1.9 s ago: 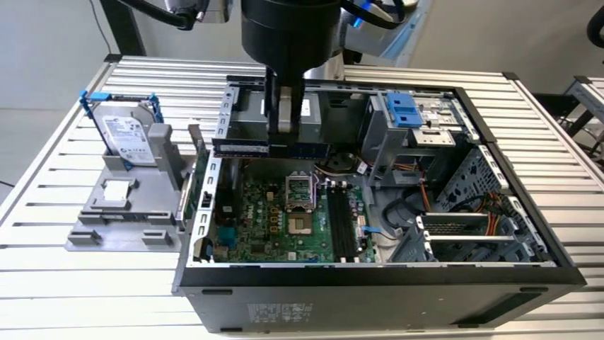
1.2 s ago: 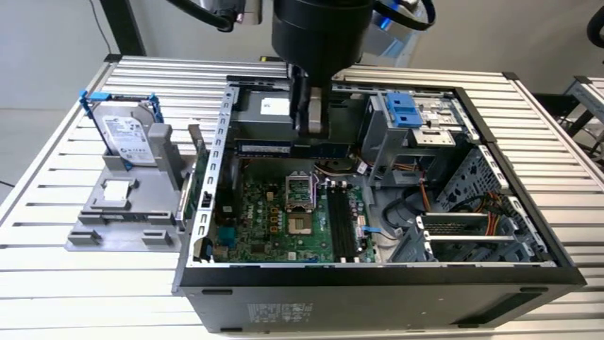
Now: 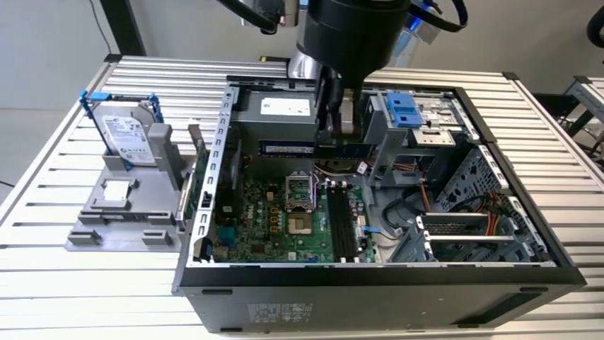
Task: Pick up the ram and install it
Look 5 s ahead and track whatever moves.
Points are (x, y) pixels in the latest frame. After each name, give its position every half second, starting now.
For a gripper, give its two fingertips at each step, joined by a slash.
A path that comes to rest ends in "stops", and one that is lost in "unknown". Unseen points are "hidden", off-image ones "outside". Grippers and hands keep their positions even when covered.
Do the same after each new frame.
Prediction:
RAM stick: (315, 150) (326, 149) (336, 147) (346, 144) (353, 140) (360, 138) stops
gripper: (321, 152)/(321, 152) (331, 151)/(331, 151) (341, 149)/(341, 149) (351, 146)/(351, 146) (359, 142)/(359, 142) (364, 140)/(364, 140) stops

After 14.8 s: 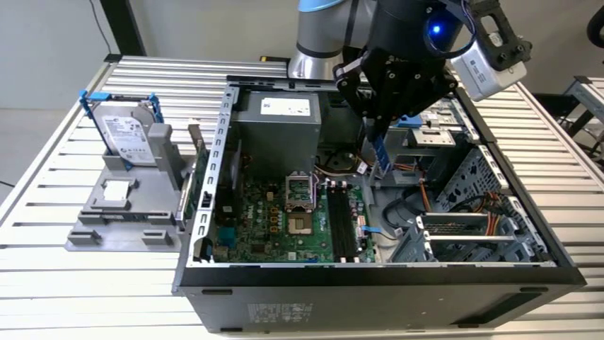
RAM stick: (374, 134) (375, 136) (377, 140) (380, 144) (380, 144) (380, 145) (379, 148) (379, 152) (378, 155) (377, 158) (376, 161)
gripper: (374, 136)/(374, 136) (375, 136)/(375, 136) (377, 140)/(377, 140) (380, 145)/(380, 145) (380, 146)/(380, 146) (380, 146)/(380, 146) (381, 146)/(381, 146) (380, 147)/(380, 147) (379, 152)/(379, 152) (378, 157)/(378, 157) (376, 162)/(376, 162)

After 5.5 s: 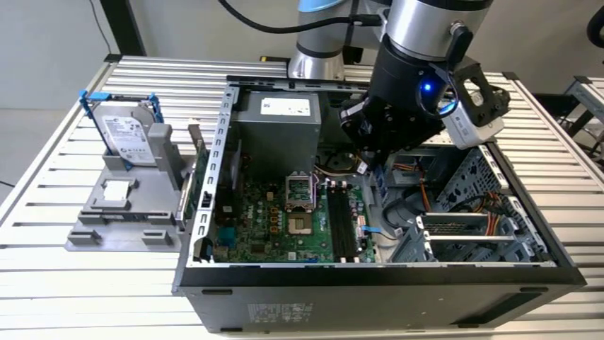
RAM stick: (375, 164) (373, 168) (372, 172) (370, 178) (368, 183) (365, 189) (362, 195) (360, 202) (359, 206) (356, 210) (355, 213)
gripper: (375, 165)/(375, 165) (374, 166)/(374, 166) (373, 170)/(373, 170) (371, 175)/(371, 175) (369, 179)/(369, 179) (367, 183)/(367, 183) (364, 192)/(364, 192) (364, 199)/(364, 199) (362, 205)/(362, 205) (360, 208)/(360, 208) (358, 210)/(358, 210)

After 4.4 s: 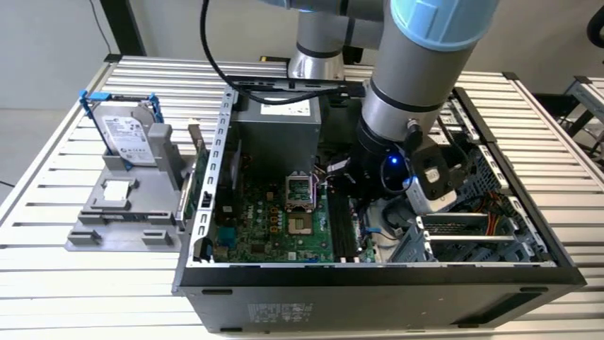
RAM stick: (357, 210) (355, 213) (354, 215) (353, 216) (352, 218) stops
gripper: (361, 207)/(361, 207) (359, 210)/(359, 210) (357, 210)/(357, 210) (356, 212)/(356, 212) (356, 212)/(356, 212) (356, 214)/(356, 214) stops

